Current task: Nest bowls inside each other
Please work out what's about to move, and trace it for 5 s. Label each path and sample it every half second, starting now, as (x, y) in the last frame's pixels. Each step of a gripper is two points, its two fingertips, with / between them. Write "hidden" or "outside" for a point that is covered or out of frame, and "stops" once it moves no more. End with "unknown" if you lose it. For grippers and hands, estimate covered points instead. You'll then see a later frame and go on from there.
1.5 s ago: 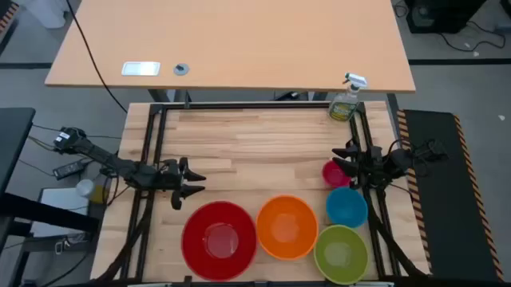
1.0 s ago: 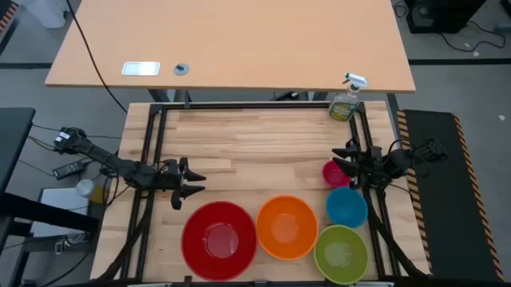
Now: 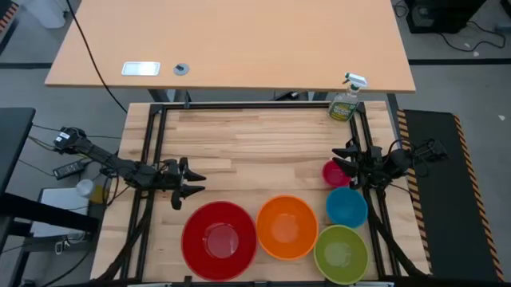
orange bowl: (287, 226) (287, 226) (287, 226) (287, 226) (287, 226) (287, 226) (287, 226) (287, 223) (289, 214) (285, 203) (252, 218)
robot's left gripper: (206, 179)/(205, 188) (206, 179)/(205, 188) (205, 178)/(204, 186) (205, 178)/(204, 186) (203, 172)/(201, 181) (208, 177)/(206, 189) (209, 170)/(208, 181) (208, 169)/(209, 180) (208, 168)/(208, 180) (200, 162)/(199, 174) (199, 161)/(198, 173)
robot's right gripper: (332, 158)/(332, 150) (332, 158)/(332, 150) (332, 157)/(332, 150) (343, 145)/(343, 137) (302, 154)/(303, 147) (288, 178)/(290, 171) (291, 201)/(292, 189) (293, 204)/(294, 193) (294, 191)/(294, 191) (288, 176)/(288, 176) (249, 194)/(249, 194)

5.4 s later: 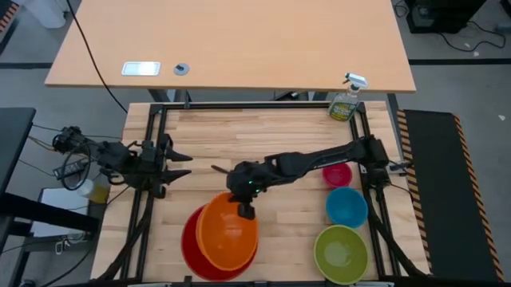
red bowl: (219, 241) (225, 238) (231, 236) (232, 236) stops
orange bowl: (227, 230) (231, 234) (231, 234) (231, 233) (232, 234) (232, 234) (232, 234) (233, 234) (234, 235) stops
green bowl: (341, 254) (341, 254) (341, 254) (341, 254) (341, 254) (341, 254) (337, 258) (315, 255) (284, 248) (252, 240) (239, 234)
robot's right gripper: (229, 200)/(229, 200) (229, 206)/(229, 205) (232, 209)/(232, 204) (246, 187)/(246, 177) (312, 218)/(311, 208) (327, 233)/(326, 220) (321, 238)/(319, 229) (318, 237)/(317, 236) (274, 231)/(274, 230) (237, 217)/(237, 216) (242, 215)/(243, 209)

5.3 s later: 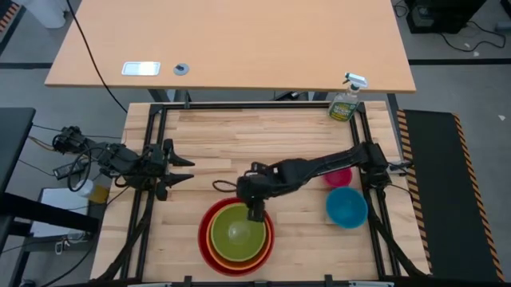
blue bowl: (347, 207) (347, 207) (347, 207) (346, 206) (336, 201) (314, 192) (308, 189) (298, 192) (270, 207) (246, 224) (240, 228)
robot's left gripper: (195, 165)/(194, 176) (195, 166)/(194, 176) (201, 170)/(201, 181) (201, 170)/(201, 181) (201, 170)/(201, 181) (223, 200)/(221, 212) (237, 195)/(238, 206) (236, 196)/(236, 207) (221, 192)/(222, 204) (218, 189)/(218, 202) (218, 189)/(218, 202)
robot's right gripper: (246, 203)/(247, 193) (304, 207)/(306, 198) (328, 216)/(333, 207) (331, 219)/(338, 210) (325, 219)/(325, 219) (304, 210)/(304, 209) (303, 210)/(303, 209) (302, 210)/(302, 209) (276, 221)/(276, 220) (254, 243)/(254, 242) (254, 240)/(253, 239)

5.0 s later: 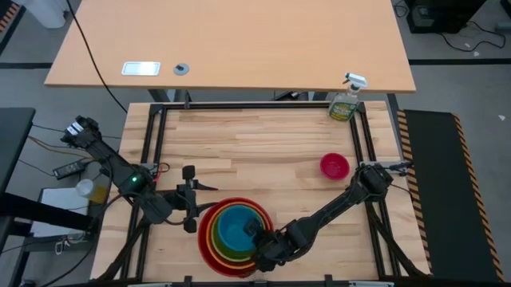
small pink bowl: (335, 167) (335, 167) (335, 167) (335, 167) (335, 167) (330, 168) (294, 186) (258, 211) (240, 230) stops
robot's left gripper: (218, 189)/(218, 202) (218, 189)/(218, 202) (217, 189)/(218, 202) (217, 189)/(218, 202) (217, 189)/(218, 202) (216, 189)/(217, 201) (215, 188)/(216, 201) (210, 197)/(209, 210) (206, 196)/(206, 209) (207, 196)/(206, 208) (203, 190)/(203, 203)
robot's right gripper: (255, 241)/(254, 240) (256, 240)/(252, 234) (293, 218)/(292, 210) (322, 183)/(324, 176) (331, 183)/(335, 170) (328, 178)/(329, 176) (295, 194)/(295, 194) (251, 234)/(250, 233) (247, 243)/(246, 241) (252, 241)/(249, 232) (255, 215)/(253, 206)

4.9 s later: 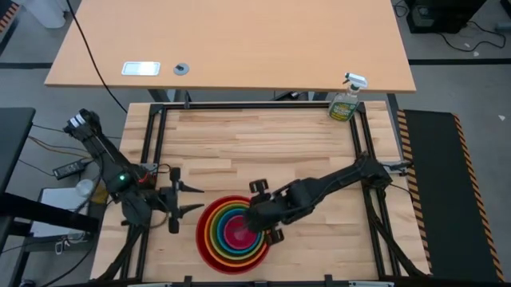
robot's left gripper: (204, 192)/(204, 204) (197, 182)/(197, 195) (195, 174)/(195, 186) (187, 166)/(187, 177) (192, 166)/(192, 175) (194, 172)/(194, 179) (197, 177)/(196, 183) stops
robot's right gripper: (254, 218)/(251, 209) (276, 185)/(276, 177) (307, 162)/(308, 155) (319, 155)/(321, 148) (320, 155)/(321, 150) (321, 147)/(321, 145) (326, 134)/(327, 132) stops

